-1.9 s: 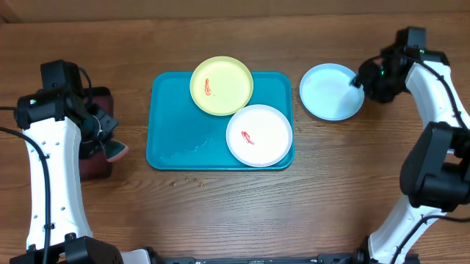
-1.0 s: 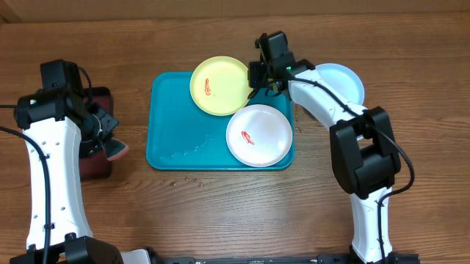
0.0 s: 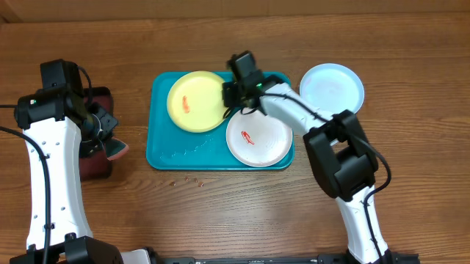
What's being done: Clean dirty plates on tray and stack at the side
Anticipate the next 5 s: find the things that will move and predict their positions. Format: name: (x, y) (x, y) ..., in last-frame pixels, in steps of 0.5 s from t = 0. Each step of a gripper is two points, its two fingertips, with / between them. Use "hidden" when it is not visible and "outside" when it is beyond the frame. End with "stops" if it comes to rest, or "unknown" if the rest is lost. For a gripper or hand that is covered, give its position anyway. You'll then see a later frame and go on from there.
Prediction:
yellow plate: (198, 101) (187, 123) (190, 129) (192, 133) stops
pink and green sponge: (109, 147) (110, 145) (112, 134) (99, 119) (93, 126) (76, 133) (87, 144) (85, 146) (83, 148) (82, 150) (74, 127)
robot's left gripper: (105, 139)/(105, 139) (105, 139)/(105, 139) (105, 125)/(105, 125) (99, 113)/(99, 113) (85, 121)/(85, 121) (72, 126)/(72, 126) (84, 139)/(84, 139) (82, 141)/(82, 141) (82, 138)/(82, 138) (83, 146)/(83, 146) (57, 117)/(57, 117)
robot's right gripper: (229, 94)/(229, 94) (218, 115)/(218, 115) (223, 125)/(223, 125) stops

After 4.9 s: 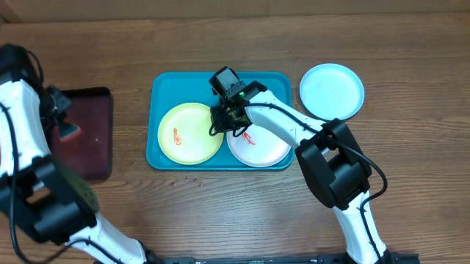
pink and green sponge: (62, 130) (122, 115) (157, 117) (174, 129) (186, 137) (170, 144) (173, 133) (184, 138) (191, 140) (195, 140) (186, 138)
robot's left gripper: (58, 122)/(58, 122) (116, 111)/(116, 111) (170, 113)/(170, 113) (184, 130)/(184, 130) (187, 133)/(187, 133) (165, 140)/(165, 140) (178, 127)/(178, 127) (196, 129)/(196, 129) (159, 139)/(160, 139) (188, 129)/(188, 129) (183, 144)/(183, 144)

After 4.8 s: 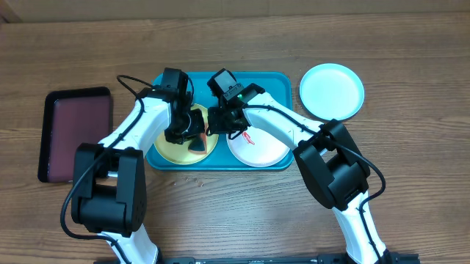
yellow plate: (186, 134) (185, 134) (185, 135) (184, 135) (184, 134) (184, 134) (184, 134) (187, 126) (202, 96) (207, 84) (206, 81)
pink and green sponge: (197, 140) (170, 135) (143, 131) (111, 129) (83, 136) (82, 141) (85, 145) stops
robot's left gripper: (197, 136)/(197, 136) (160, 147)/(160, 147) (159, 112)/(159, 111) (108, 122)/(108, 122) (65, 126)/(65, 126) (79, 139)/(79, 139) (79, 151)/(89, 140) (70, 135)/(86, 115) (74, 130)/(94, 99) stops
robot's right gripper: (217, 129)/(217, 129) (216, 129)/(216, 129) (216, 129)/(216, 129) (216, 129)/(216, 129) (215, 127)/(215, 127) (215, 127)/(215, 127) (215, 127)/(215, 127) (216, 125)/(216, 125) (235, 81)/(236, 81) (225, 71)/(225, 71) (219, 64)/(220, 64)

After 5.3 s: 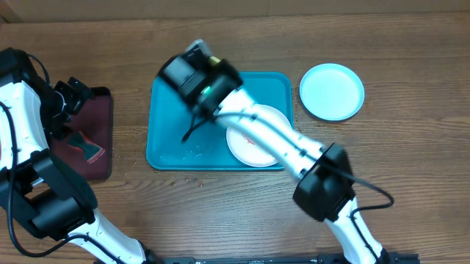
yellow plate: (209, 87) (297, 72) (334, 85) (331, 91) stops
white plate: (259, 136) (259, 136) (259, 136) (259, 136) (259, 136) (256, 134) (241, 124) (232, 119) (229, 120) (223, 120) (220, 120)
robot's right gripper: (233, 72)/(233, 72) (324, 74)/(324, 74) (374, 88)/(375, 89) (342, 86)/(361, 95) (279, 107)/(297, 100) (270, 120)/(284, 110) (274, 116)/(274, 116) (254, 117)/(262, 116) (260, 118)/(260, 118) (251, 121)/(252, 121) (246, 118)/(258, 119)

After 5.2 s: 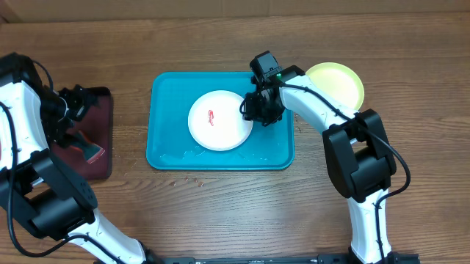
white plate: (220, 120) (219, 120) (219, 120) (219, 120) (219, 120) (219, 120) (218, 120) (216, 121) (211, 124) (205, 128) (200, 132)
pink and green sponge: (86, 147) (86, 147) (86, 147) (86, 147) (87, 148) (84, 144) (78, 142) (82, 145) (80, 123) (114, 117) (174, 122)
robot's left gripper: (81, 139)/(100, 108) (67, 158)/(88, 129) (75, 157)/(90, 134) (74, 151)/(87, 130) (83, 157)/(94, 141) (89, 152)/(89, 151) (66, 127)/(67, 127) (83, 150)/(83, 150) (70, 113)/(70, 113) (133, 105)/(133, 105) (197, 109)/(197, 109)
robot's right gripper: (245, 119)/(257, 120) (237, 121)/(250, 121) (237, 121)/(251, 122) (237, 121)/(251, 122) (238, 121)/(250, 121) (238, 121)/(250, 121) (239, 121)/(250, 121) (245, 122)/(248, 122) (245, 122)/(245, 122) (235, 127)/(235, 127) (230, 130)/(230, 130)

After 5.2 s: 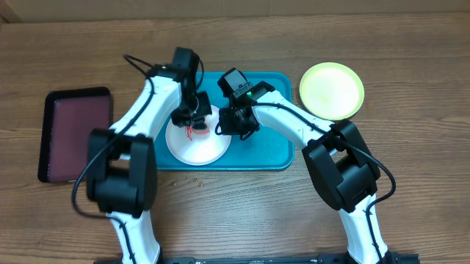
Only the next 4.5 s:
pink and green sponge: (198, 125) (189, 131) (186, 133) (186, 135) (190, 136) (195, 137) (199, 139) (177, 140) (187, 129) (202, 130)
robot's left gripper: (201, 123)/(201, 123) (190, 131)/(192, 131) (167, 132)/(192, 131) (189, 130)/(189, 130) (187, 131)/(203, 130) (196, 133)/(196, 133) (200, 135)/(200, 135) (164, 137)/(164, 137) (190, 122)/(190, 122) (210, 126)/(210, 126)

